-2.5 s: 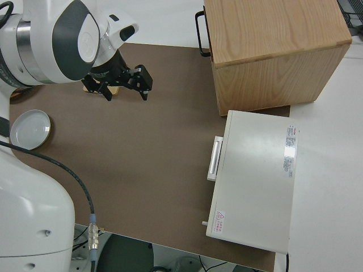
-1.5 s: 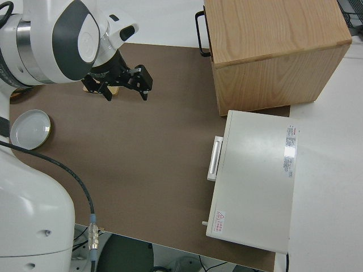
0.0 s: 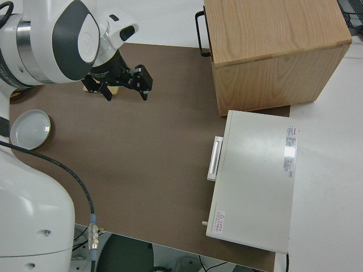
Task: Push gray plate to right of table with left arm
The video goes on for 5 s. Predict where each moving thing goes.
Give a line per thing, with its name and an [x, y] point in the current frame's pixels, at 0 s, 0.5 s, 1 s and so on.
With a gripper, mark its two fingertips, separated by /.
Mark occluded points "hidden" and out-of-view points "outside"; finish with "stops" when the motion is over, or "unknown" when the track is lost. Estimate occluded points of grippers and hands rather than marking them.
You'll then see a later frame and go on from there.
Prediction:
gray plate: [30, 130] [30, 130] [30, 130] [30, 130] [30, 130] [30, 130] [30, 130] [31, 130] [32, 130] [35, 130] [40, 130]
left gripper: outside outside outside outside outside [20, 126]/[0, 137] [21, 128]/[1, 138] [21, 129]/[5, 137] [19, 129]/[11, 134] [19, 130]/[16, 132] [24, 131]/[22, 133]

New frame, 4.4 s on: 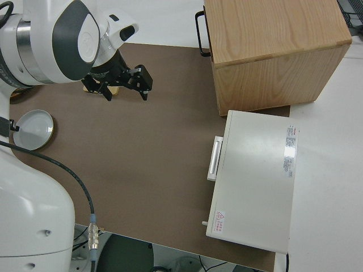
gray plate: [33, 130] [39, 130] [44, 130] [50, 130] [59, 134] [69, 137] [81, 141] [92, 144] [101, 146] [111, 148] [119, 149]
left gripper: [18, 130]/[15, 131] [23, 131]/[21, 132] [28, 131]/[27, 133] [33, 132]/[32, 135] [42, 137]/[41, 139] [51, 142]/[50, 144] [62, 146]/[61, 149] [73, 151]/[72, 153] [84, 154]/[82, 156] [94, 158]/[93, 160] [102, 159]/[99, 162]

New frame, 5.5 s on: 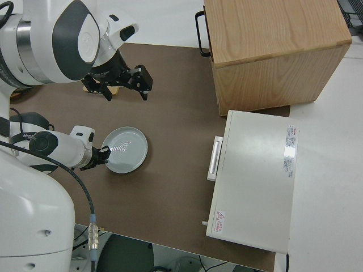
left gripper: [108, 160]/[104, 163] [112, 156]/[98, 165] [107, 144]/[87, 158] [87, 128]/[65, 140] outside outside outside outside outside outside outside

